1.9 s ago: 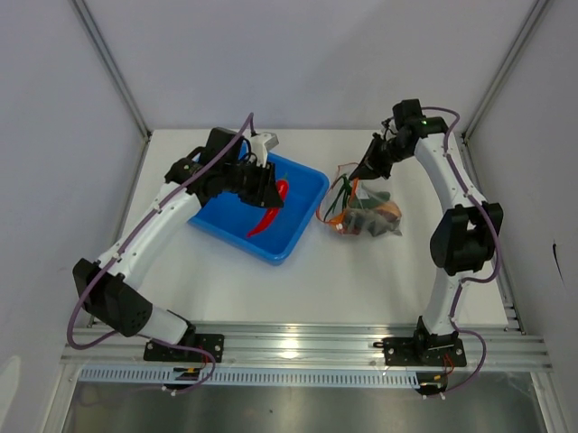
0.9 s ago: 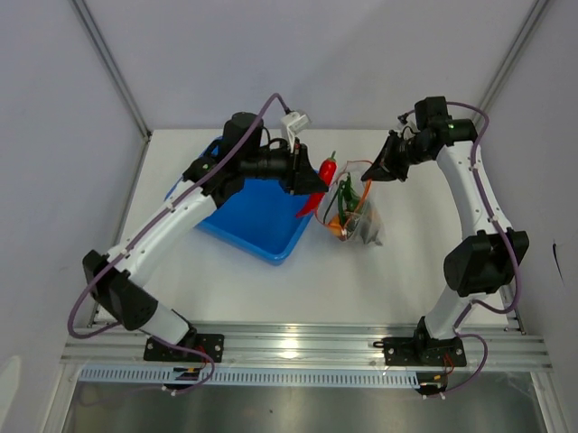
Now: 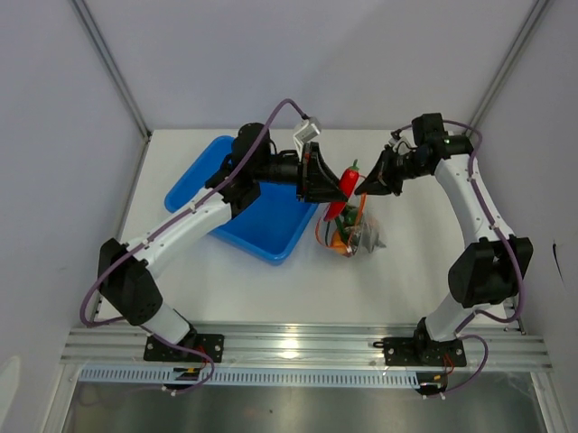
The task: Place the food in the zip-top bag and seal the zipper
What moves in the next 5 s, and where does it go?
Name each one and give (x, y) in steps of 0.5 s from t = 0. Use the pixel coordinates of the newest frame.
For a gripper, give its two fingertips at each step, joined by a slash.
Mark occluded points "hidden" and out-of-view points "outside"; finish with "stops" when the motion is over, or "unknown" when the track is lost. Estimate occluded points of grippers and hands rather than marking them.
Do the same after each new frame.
red chili pepper: (344, 192) (356, 189) (356, 190) (353, 190) (370, 214) (371, 230) (363, 233) (373, 236) (369, 234) (375, 233) (373, 231)
robot's left gripper: (349, 193)/(349, 198) (361, 189)/(359, 196) (364, 191)/(361, 198) (359, 186)/(357, 194) (354, 180)/(353, 208) (320, 152)/(336, 174) (303, 179)/(317, 189) (307, 191)/(318, 206) (295, 199)/(312, 208) (307, 202)/(317, 207) (325, 224)/(325, 224)
robot's right gripper: (356, 192)/(356, 192) (358, 192)/(358, 192) (357, 194)/(357, 194) (358, 188)/(358, 188) (356, 180)/(356, 180) (356, 183)/(356, 183) (356, 193)/(356, 193) (357, 196)/(357, 196) (358, 195)/(358, 195) (358, 192)/(358, 192) (358, 188)/(358, 188)

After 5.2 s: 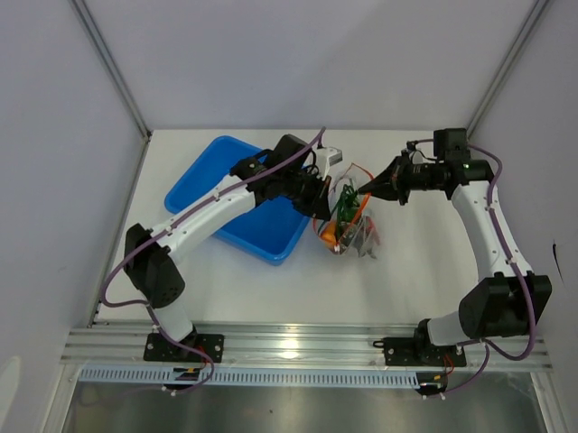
red chili pepper: (370, 230) (359, 248) (348, 266) (346, 273) (349, 272) (349, 272) (347, 264) (334, 263) (330, 267) (342, 282) (344, 284)
clear zip-top bag with orange zipper: (347, 214) (347, 231) (348, 249) (349, 257) (350, 258) (348, 259) (348, 253) (342, 251) (341, 262) (347, 285) (348, 289)
robot's left gripper: (330, 218)/(330, 218) (345, 232)/(345, 232) (335, 253)/(335, 253) (348, 256)/(348, 256) (345, 251)/(345, 251) (346, 266)/(346, 266) (353, 249)/(353, 249) (344, 229)/(344, 229) (348, 221)/(348, 221) (357, 216)/(357, 216) (314, 272)/(322, 282)
robot's right gripper: (359, 191)/(359, 191) (366, 242)/(366, 242) (363, 260)/(363, 260) (358, 265)/(358, 265) (364, 253)/(364, 253) (356, 248)/(356, 248) (354, 226)/(359, 230) (363, 218)/(389, 224) (379, 263)/(405, 268) (375, 278)/(401, 285) (376, 267)/(404, 279)

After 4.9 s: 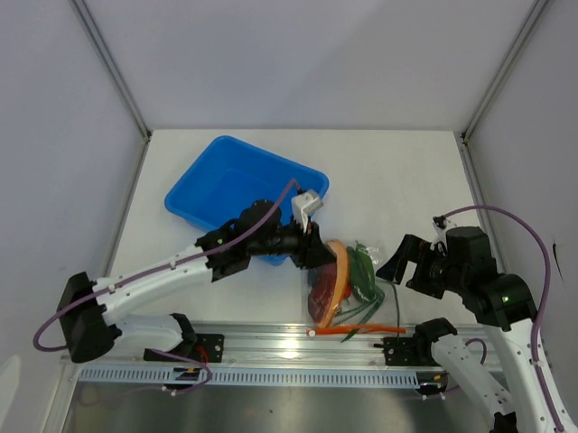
red chili pepper: (344, 284) (344, 284) (345, 284) (345, 284) (346, 284) (346, 284) (347, 285) (335, 285) (324, 282) (325, 276) (338, 286)
robot's left gripper: (332, 253)/(336, 257) (295, 299)/(307, 310) (308, 320)/(318, 324) (316, 326)/(321, 328) (309, 332)/(316, 334) (321, 332)/(326, 333) (330, 325)/(330, 325) (352, 285)/(352, 285) (339, 263)/(339, 263) (359, 243)/(359, 243) (367, 218)/(367, 218)
robot's right gripper: (378, 272)/(406, 282) (374, 261)/(401, 273) (375, 263)/(403, 274) (379, 265)/(406, 276) (379, 265)/(406, 276) (379, 265)/(406, 276) (380, 266)/(408, 275) (382, 251)/(413, 257) (381, 250)/(412, 255) (377, 263)/(407, 269) (362, 281)/(387, 285)

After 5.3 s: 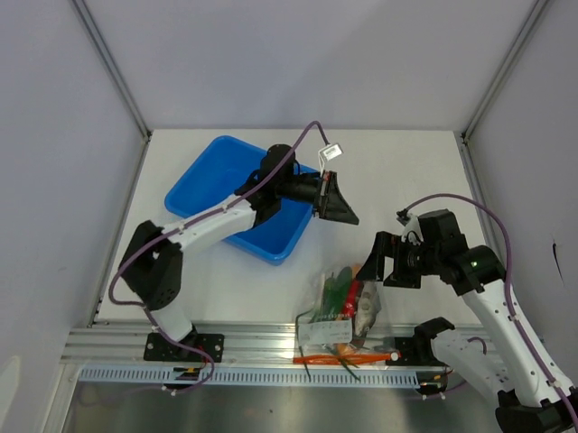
red chili pepper: (351, 298) (351, 298) (351, 298) (352, 298) (350, 296) (327, 280) (318, 242) (332, 203) (332, 180) (331, 172) (331, 173)
clear zip-top bag with orange zipper: (344, 316) (344, 316) (344, 316) (344, 316) (341, 312) (323, 294) (323, 253) (340, 211) (342, 185) (342, 175) (343, 176)
robot's left gripper: (359, 222)/(359, 222) (301, 292)/(311, 308) (290, 319)/(304, 322) (304, 330)/(312, 324) (309, 337)/(309, 337) (318, 274)/(318, 274) (328, 241)/(328, 241) (348, 195)/(348, 195) (352, 162)/(352, 162) (355, 147)/(355, 147) (355, 147)/(355, 147)
robot's right gripper: (358, 277)/(383, 282) (359, 265)/(386, 273) (361, 261)/(388, 270) (364, 262)/(391, 271) (365, 261)/(392, 270) (364, 258)/(390, 260) (354, 267)/(376, 261) (356, 266)/(380, 256) (359, 252)/(387, 246) (349, 238)/(376, 230) (355, 223)/(384, 215)

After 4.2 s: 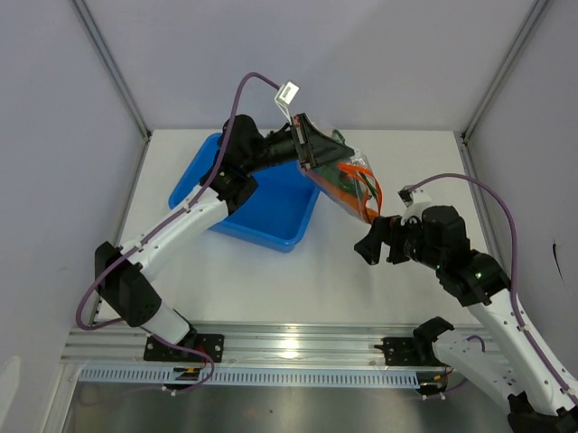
red chili pepper: (331, 171) (331, 172) (331, 173) (335, 183) (339, 194) (337, 213) (328, 242) (320, 267) (313, 267) (310, 261) (305, 250)
clear zip-top bag with orange zipper: (341, 175) (342, 176) (343, 177) (345, 186) (347, 197) (343, 215) (330, 241) (321, 264) (316, 266) (313, 259) (309, 241)
robot's left gripper: (353, 150)/(353, 150) (355, 147)/(355, 147) (355, 150)/(355, 150) (355, 154)/(355, 154) (347, 178)/(348, 178) (309, 182)/(318, 205) (310, 206)/(312, 242) (296, 187)/(307, 224) (321, 211)/(313, 246) (319, 235)/(319, 235) (314, 231)/(314, 231)
robot's right gripper: (355, 246)/(383, 240) (350, 226)/(379, 219) (353, 220)/(382, 208) (349, 218)/(369, 208) (368, 218)/(371, 216) (367, 253)/(371, 250) (355, 278)/(358, 274) (347, 292)/(349, 288) (341, 292)/(343, 288) (340, 286)/(342, 283) (333, 276)/(355, 255)

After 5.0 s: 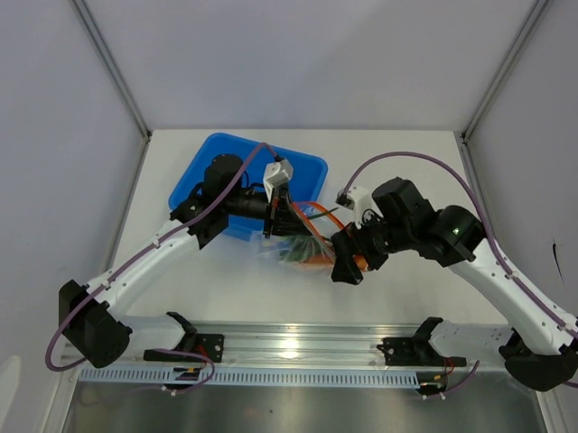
red chili pepper: (305, 250) (307, 250) (308, 250) (311, 251) (318, 257) (315, 275) (313, 279) (312, 279) stops
clear zip-top bag with orange zipper: (309, 240) (311, 238) (314, 236) (316, 236) (319, 251) (314, 271) (312, 275) stops
robot's left gripper: (314, 231)/(314, 231) (313, 223)/(313, 223) (309, 217)/(309, 217) (307, 219)/(307, 219) (299, 222)/(297, 243) (257, 218)/(273, 242) (264, 218)/(273, 227) (283, 225)/(288, 231) (286, 229)/(291, 235) (298, 241)/(298, 241) (312, 250)/(312, 250)
robot's right gripper: (333, 276)/(355, 255) (357, 253)/(382, 244) (350, 258)/(368, 246) (347, 243)/(351, 237) (349, 250)/(349, 250) (338, 273)/(339, 272) (337, 275)/(337, 274) stops

